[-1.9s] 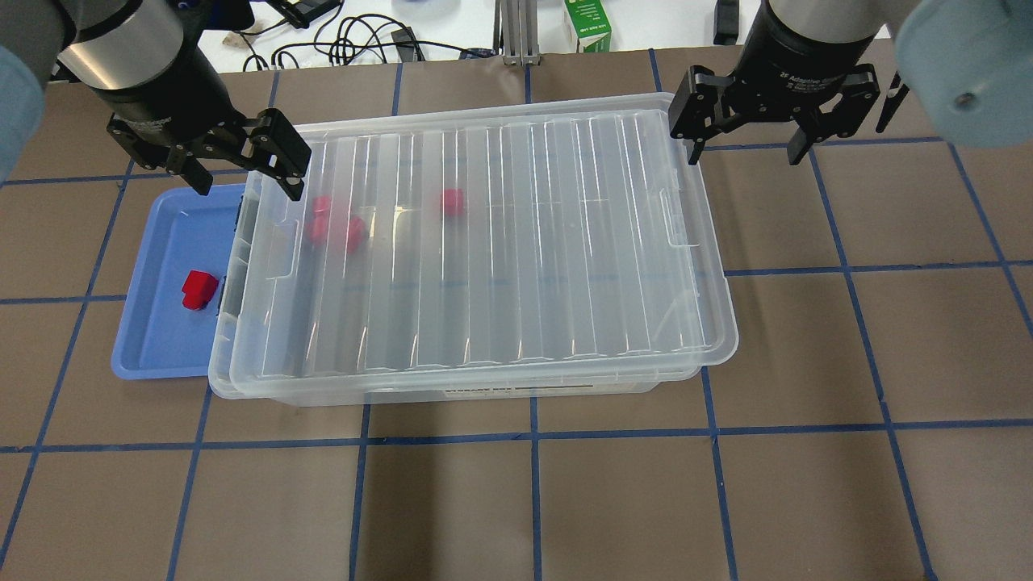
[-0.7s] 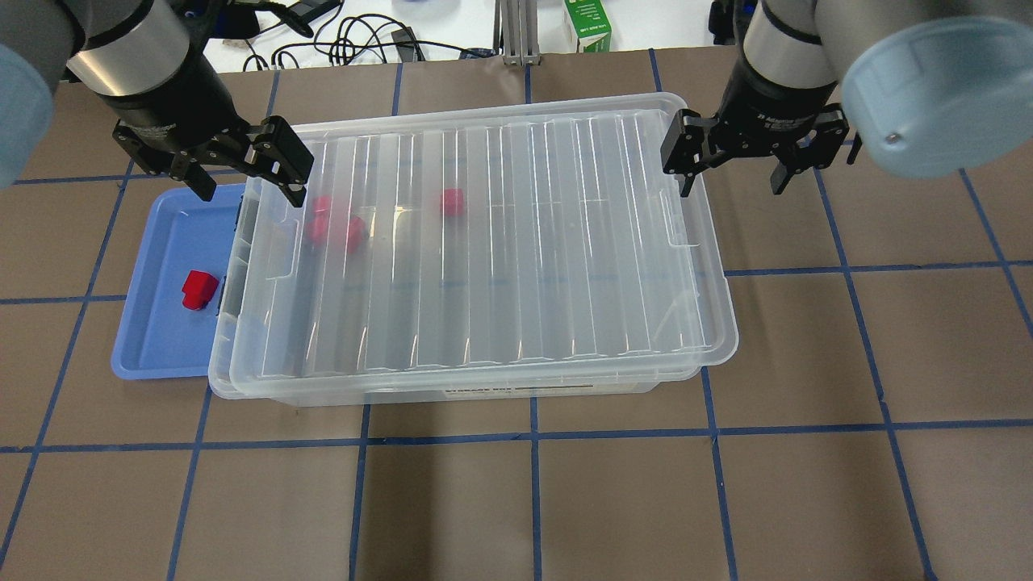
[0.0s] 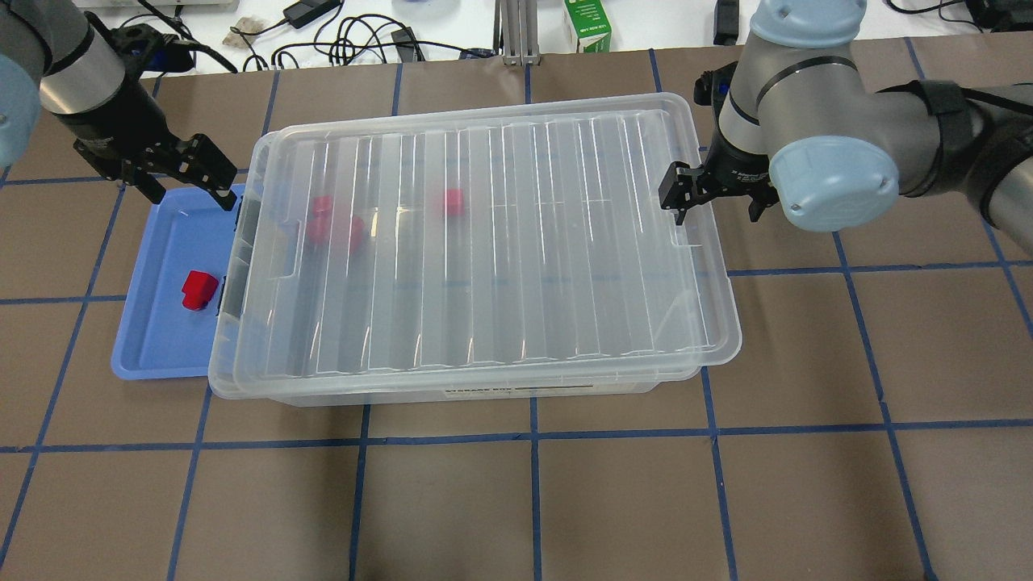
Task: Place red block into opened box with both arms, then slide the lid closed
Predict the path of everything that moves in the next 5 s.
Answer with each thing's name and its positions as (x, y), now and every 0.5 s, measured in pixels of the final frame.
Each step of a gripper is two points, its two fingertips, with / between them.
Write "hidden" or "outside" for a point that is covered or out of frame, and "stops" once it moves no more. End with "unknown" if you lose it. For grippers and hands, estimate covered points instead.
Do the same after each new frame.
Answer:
clear plastic lid: (479, 244) (531, 241) (588, 237) (612, 235) (630, 234) stops
red block: (199, 290) (199, 290) (199, 290) (199, 290) (199, 290) (196, 291) (189, 266) (209, 208) (297, 233) (325, 279) (335, 310)
robot's left gripper: (164, 198)/(230, 204) (164, 226)/(217, 234) (173, 252)/(220, 261) (176, 287)/(223, 293) (180, 290)/(226, 294) (189, 289)/(215, 291) (170, 266)/(189, 268) (209, 205)/(233, 206) (295, 230)/(319, 230) (318, 278)/(341, 278) (327, 309)/(349, 308)
robot's right gripper: (683, 216)/(750, 214) (738, 208)/(805, 207) (794, 203)/(863, 204) (819, 200)/(890, 201) (837, 200)/(909, 201) (845, 183)/(920, 184) (803, 128)/(894, 126) (703, 158)/(793, 156) (692, 165)/(781, 163) stops

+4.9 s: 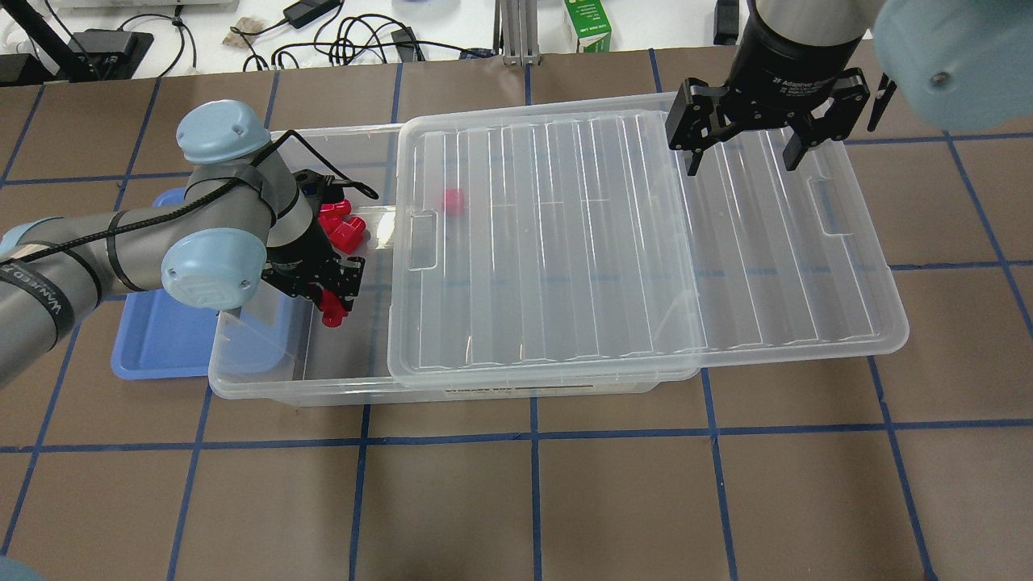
clear plastic lid: (634, 234) (634, 234) (634, 234) (634, 234) (634, 234) (634, 234) (634, 234) (618, 235) (557, 240) (513, 242) (479, 244)
red block: (333, 307) (347, 323) stops
robot's left gripper: (326, 305)/(348, 305) (326, 310)/(354, 308) (296, 270)/(356, 267) (260, 218)/(330, 215) (240, 196)/(317, 194) (235, 198)/(314, 197) stops
robot's right gripper: (694, 166)/(784, 163) (694, 161)/(784, 160) (726, 136)/(817, 138) (918, 124)/(1012, 117) (965, 171)/outside (891, 221)/(962, 217) (881, 226)/(951, 224) (855, 226)/(923, 222) (793, 223)/(861, 221) (731, 220)/(800, 221) (716, 213)/(785, 215)

